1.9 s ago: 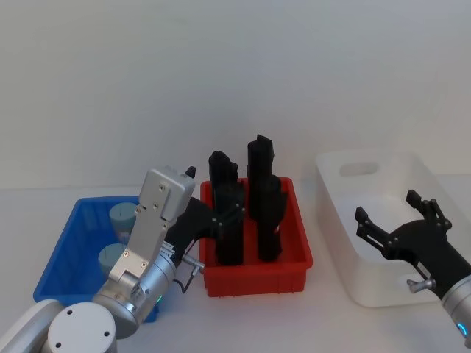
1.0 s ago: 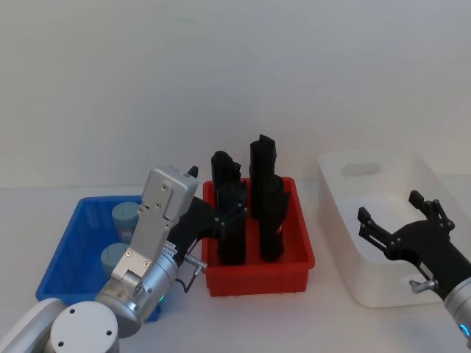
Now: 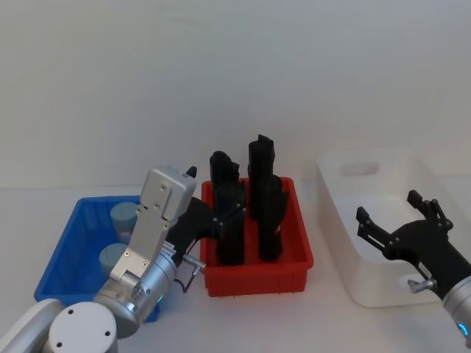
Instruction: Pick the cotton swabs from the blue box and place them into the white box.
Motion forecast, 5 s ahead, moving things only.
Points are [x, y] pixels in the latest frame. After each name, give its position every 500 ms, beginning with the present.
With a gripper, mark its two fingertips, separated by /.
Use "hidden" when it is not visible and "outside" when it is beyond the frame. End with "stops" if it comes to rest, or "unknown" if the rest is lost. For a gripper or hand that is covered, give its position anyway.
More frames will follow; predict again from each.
black garbage bag roll: [271, 218] [271, 218] [271, 218] [271, 218] [271, 218] [271, 218] [273, 218] [273, 218] [272, 217] [271, 217] [275, 194]
robot's right gripper: [360, 213]/[409, 197] [345, 214]/[392, 195] [314, 219]/[356, 194] [298, 224]/[337, 199] [275, 218]/[313, 195] [257, 213]/[294, 193] [249, 209]/[286, 190] [248, 209]/[285, 192] [244, 208]/[281, 192] [250, 204]/[273, 194] [253, 199]/[270, 192]

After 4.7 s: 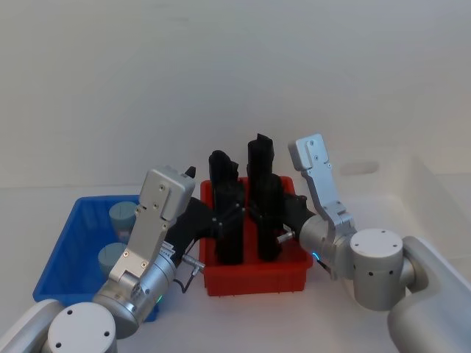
black garbage bag roll: [270, 217] [279, 179] [287, 141] [316, 106] [376, 78] [376, 135] [361, 174] [345, 193] [342, 197] stops
robot's left gripper: [193, 174]/[240, 197] [193, 174]/[240, 197] [193, 174]/[240, 197] [193, 174]/[240, 197] [193, 174]/[240, 197] [193, 174]/[240, 197] [193, 174]/[240, 197] [172, 165]/[220, 188] [121, 176]/[172, 197] [98, 209]/[147, 227] [91, 222]/[137, 240]
robot's right gripper: [253, 203]/[271, 195] [253, 188]/[270, 181] [260, 138]/[277, 131] [304, 71]/[325, 66] [364, 64]/[386, 59] [364, 104]/[386, 100] [346, 128]/[387, 119] [342, 135]/[388, 125] stops

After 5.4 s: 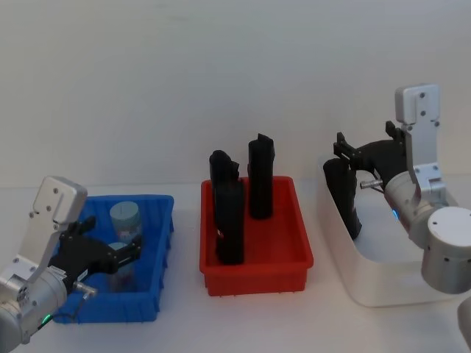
cotton swab jar with blue lid: [118, 268] [120, 267] [118, 267] [118, 268] [118, 268] [118, 268] [118, 268] [118, 268] [119, 268] [121, 265] [121, 213]
robot's left gripper: [93, 224]/[136, 243] [97, 229]/[137, 248] [98, 233]/[136, 252] [97, 238]/[136, 257] [94, 243]/[133, 261] [95, 246]/[133, 263] [96, 247]/[134, 265] [101, 249]/[138, 266] [109, 252]/[134, 264] [109, 250]/[134, 262] [99, 209]/[127, 221]

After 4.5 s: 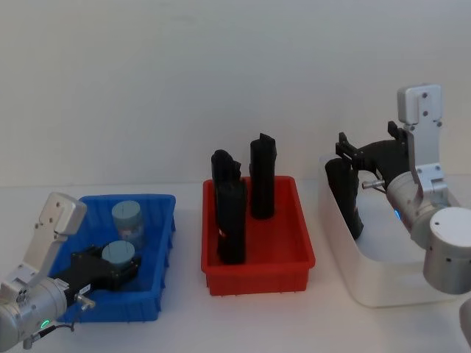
cotton swab jar with blue lid: [121, 265] [121, 213] [122, 160] [164, 110] [212, 71] [239, 71] [250, 73] [255, 79] [263, 86] [270, 93] [272, 96]
robot's left gripper: [109, 250]/[134, 262] [99, 209]/[127, 221] [106, 142]/[136, 157] [155, 69]/[185, 90] [209, 45]/[238, 69] [239, 44]/[266, 70] [243, 49]/[270, 74] [250, 55]/[277, 80] [262, 64]/[289, 90] [265, 70]/[291, 95] [266, 71]/[292, 97]
robot's right gripper: [341, 137]/[387, 127] [340, 137]/[386, 126] [321, 132]/[366, 119] [295, 136]/[337, 118] [274, 146]/[314, 121] [248, 151]/[285, 118] [250, 139]/[290, 106] [251, 129]/[293, 96] [251, 119]/[295, 87] [249, 114]/[293, 84] [254, 107]/[283, 87]

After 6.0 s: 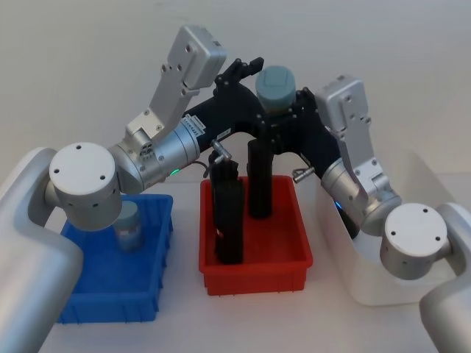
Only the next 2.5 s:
cotton swab jar with blue lid: [274, 98] [315, 140] [356, 182] [397, 224] [413, 237] [422, 244]
robot's right gripper: [259, 108]/[287, 90] [291, 115]/[321, 102] [343, 126]/[374, 121] [394, 148]/[436, 150] [424, 166]/outside [434, 172]/outside

